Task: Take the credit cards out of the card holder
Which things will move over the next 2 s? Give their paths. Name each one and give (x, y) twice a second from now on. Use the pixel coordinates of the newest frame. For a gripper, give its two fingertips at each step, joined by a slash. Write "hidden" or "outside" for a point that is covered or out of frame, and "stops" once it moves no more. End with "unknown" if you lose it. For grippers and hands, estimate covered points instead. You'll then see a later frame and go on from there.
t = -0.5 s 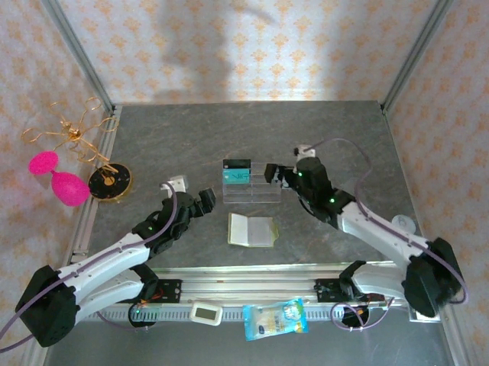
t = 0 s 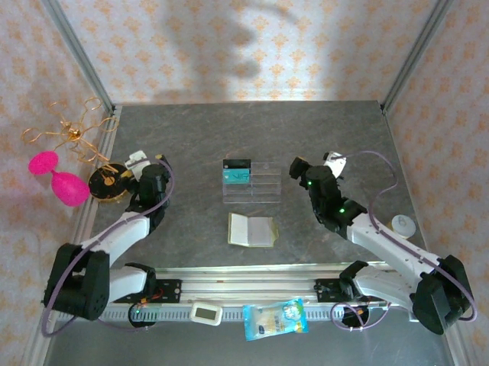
robot's left gripper: (129, 171)/(155, 158) (132, 181)/(158, 173) (130, 175)/(157, 166) stops
robot's right gripper: (301, 160)/(327, 171) (316, 154)/(343, 166) (348, 167)/(373, 181) (340, 170)/(365, 181) (341, 166)/(366, 177)

